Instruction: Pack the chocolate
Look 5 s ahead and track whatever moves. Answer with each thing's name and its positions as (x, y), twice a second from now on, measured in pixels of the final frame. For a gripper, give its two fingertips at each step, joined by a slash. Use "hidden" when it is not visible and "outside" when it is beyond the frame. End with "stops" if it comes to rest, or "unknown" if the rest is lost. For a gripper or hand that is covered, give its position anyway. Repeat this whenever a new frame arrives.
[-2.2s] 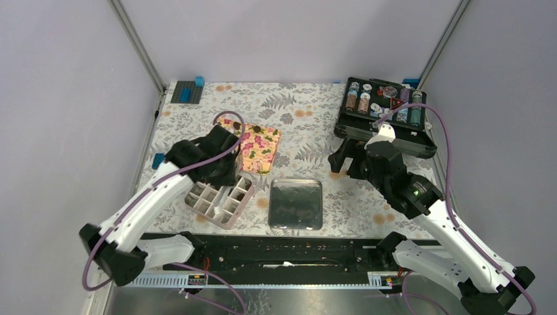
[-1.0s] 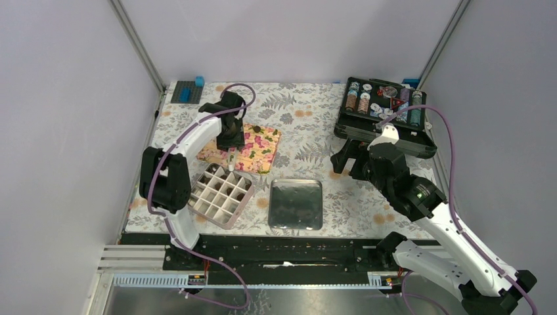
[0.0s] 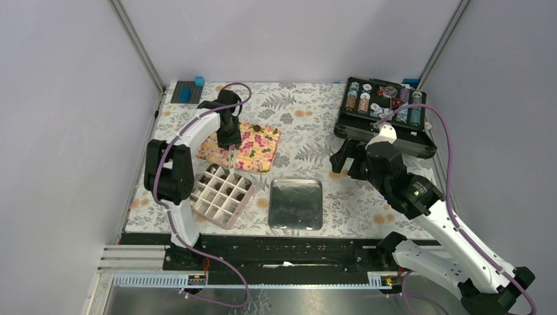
metal tongs: (231, 146) (218, 164) (206, 188) (205, 204) (205, 213) (202, 218) (201, 220) (207, 204) (213, 188) (233, 175) (244, 175)
dark chocolate piece: hidden hidden (207, 149) (207, 168) (205, 177) hidden hidden hidden (198, 191) stops
robot's left gripper: (230, 148)/(237, 147) (213, 155)/(221, 154) (198, 191)/(207, 189) (200, 208)/(208, 204) (201, 216)/(209, 212) (199, 217)/(207, 213) (198, 220)/(206, 216) (198, 220)/(206, 215) (203, 197)/(207, 195) (230, 175)/(234, 175) (241, 177)/(248, 177)

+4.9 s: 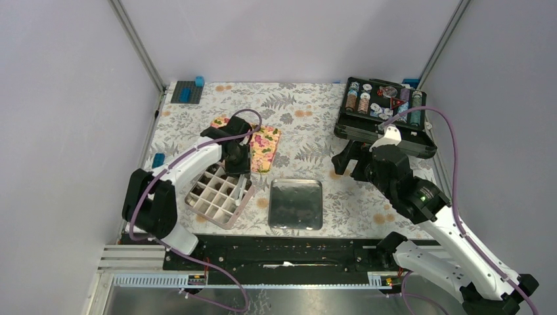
metal tongs: (244, 177) (249, 165) (253, 159) (253, 155) (254, 154) (247, 157) (230, 184) (218, 206) (217, 215) (217, 221) (215, 224)
dark chocolate piece: (257, 129) hidden hidden hidden hidden hidden (236, 149) (224, 168) (219, 178) hidden hidden
robot's left gripper: (241, 177)/(249, 177) (245, 166)/(256, 165) (249, 158)/(259, 158) (251, 155)/(260, 154) (252, 154)/(260, 153) (243, 154)/(251, 154) (222, 185)/(231, 184) (214, 210)/(223, 208) (214, 216)/(222, 213) (214, 220)/(222, 215) (212, 224)/(220, 218)

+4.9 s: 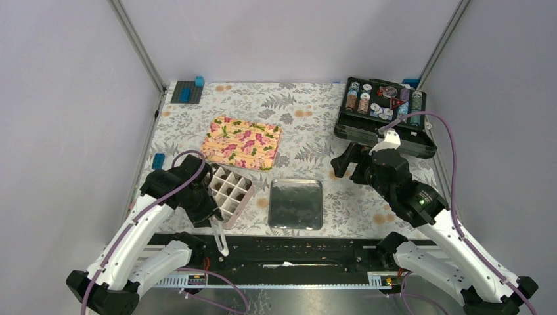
metal tongs: (215, 224) (215, 223) (215, 222) (214, 210) (211, 169) (234, 152) (272, 149) (296, 147) stops
robot's left gripper: (213, 224)/(221, 219) (212, 221)/(220, 216) (212, 221)/(221, 216) (214, 210)/(216, 208) (208, 163)/(212, 161) (241, 144)/(245, 143) (289, 142)/(292, 142) (291, 146)/(305, 144) (274, 119)/(296, 117) (216, 148)/(238, 139) (214, 156)/(236, 147)
robot's right gripper: (333, 160)/(357, 165) (332, 160)/(356, 165) (331, 160)/(355, 165) (329, 159)/(353, 163) (330, 159)/(354, 163) (337, 161)/(361, 165) (342, 164)/(367, 169) (348, 166)/(374, 171) (347, 166)/(373, 172) (327, 163)/(350, 168) (319, 196)/(342, 199)

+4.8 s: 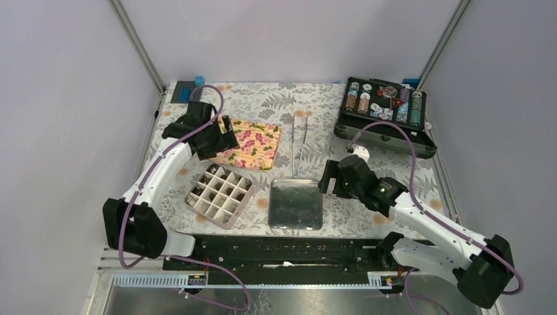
pink tin box with dividers: (219, 196) (219, 196) (219, 196) (219, 196) (219, 196) (228, 198) (237, 201) (249, 200) (261, 197) stops
tin lid with rabbit picture: (295, 204) (295, 204) (296, 203) (303, 193) (308, 188) (307, 188) (305, 189) (303, 190) (299, 192) (288, 184) (281, 177)
dark chocolate piece: (198, 191) (198, 191) (198, 191) (198, 191) (198, 191) (206, 195) (214, 200) (227, 202) (239, 203) stops
dark chocolate piece: (211, 197) (211, 197) (211, 197) (211, 197) (211, 197) (220, 200) (229, 203) (242, 204) (254, 203) hidden hidden
robot's left gripper: (216, 154)/(238, 146) (214, 157)/(236, 148) (205, 159)/(225, 148) (192, 164)/(212, 150) (185, 194)/(198, 175) (199, 198)/(210, 178) (204, 202)/(216, 182) (226, 202)/(240, 183) (231, 176)/(249, 162) (239, 161)/(255, 156) (245, 173)/(258, 170)
robot's right gripper: (319, 185)/(343, 189) (322, 205)/(333, 206) (321, 204)/(322, 204) (333, 193)/(333, 193) (338, 189)/(338, 189) (336, 190)/(336, 190) (335, 189)/(335, 189) (335, 188)/(335, 188) (332, 191)/(332, 191) (318, 177)/(318, 177) (311, 173)/(311, 173)

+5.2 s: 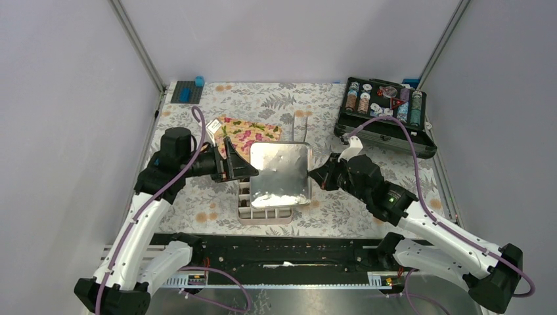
tin lid with rabbit picture: (280, 176) (277, 171) (272, 167) (235, 134) (221, 131) (250, 132) (260, 153) (260, 165) (261, 177) (267, 184) (269, 187)
robot's left gripper: (246, 174)/(258, 171) (264, 179)/(267, 178) (262, 175)/(264, 175) (226, 142)/(229, 142) (200, 137)/(204, 137) (231, 146)/(235, 147) (247, 168)/(250, 169) (247, 175)/(250, 176) (253, 184)/(255, 185) (257, 190)/(258, 191) (261, 193)/(262, 195)
robot's right gripper: (311, 172)/(311, 172) (306, 170)/(306, 170) (299, 168)/(319, 169) (319, 167)/(341, 169) (318, 170)/(340, 172) (317, 172)/(340, 174) (335, 172)/(358, 177) (364, 180)/(387, 188) stops

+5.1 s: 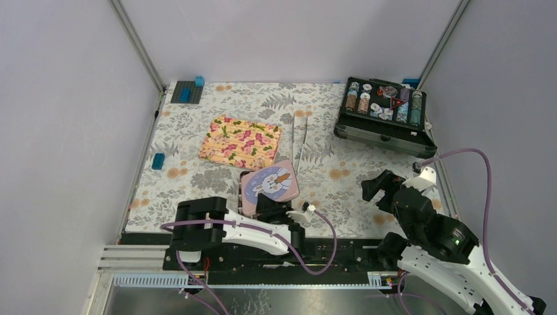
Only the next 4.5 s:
robot's left gripper: (261, 193)/(262, 195) (264, 193)/(268, 198) (262, 203)/(266, 209) (258, 204)/(270, 224) (258, 207)/(276, 227) (237, 176)/(266, 180) (214, 179)/(236, 165) (222, 170)/(238, 152) (227, 171)/(242, 153) (231, 173)/(245, 155)
robot's right gripper: (363, 181)/(386, 190) (364, 182)/(387, 190) (363, 181)/(387, 189) (362, 178)/(388, 185) (365, 178)/(390, 185) (328, 192)/(353, 193) (311, 205)/(334, 201) (303, 225)/(324, 213) (298, 229)/(316, 213) (285, 224)/(303, 209)

